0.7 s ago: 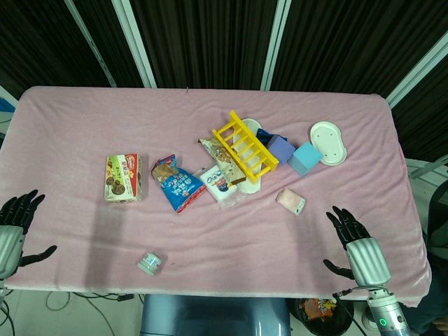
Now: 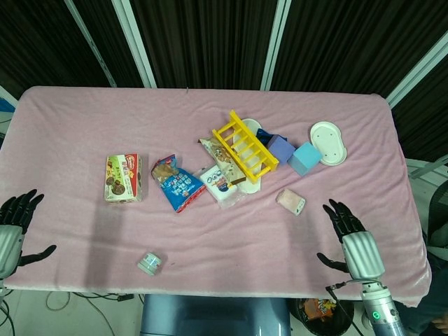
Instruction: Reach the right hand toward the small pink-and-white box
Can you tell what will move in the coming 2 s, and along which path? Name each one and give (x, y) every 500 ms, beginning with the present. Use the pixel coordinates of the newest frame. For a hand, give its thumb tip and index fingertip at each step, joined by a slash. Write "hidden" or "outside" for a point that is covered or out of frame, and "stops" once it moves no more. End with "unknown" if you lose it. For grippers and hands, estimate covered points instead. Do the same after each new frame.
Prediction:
right robot hand: (318, 254)/(323, 205) (289, 232)/(292, 186) (270, 217)/(271, 181) (273, 207)/(276, 182) (285, 205)/(287, 192)

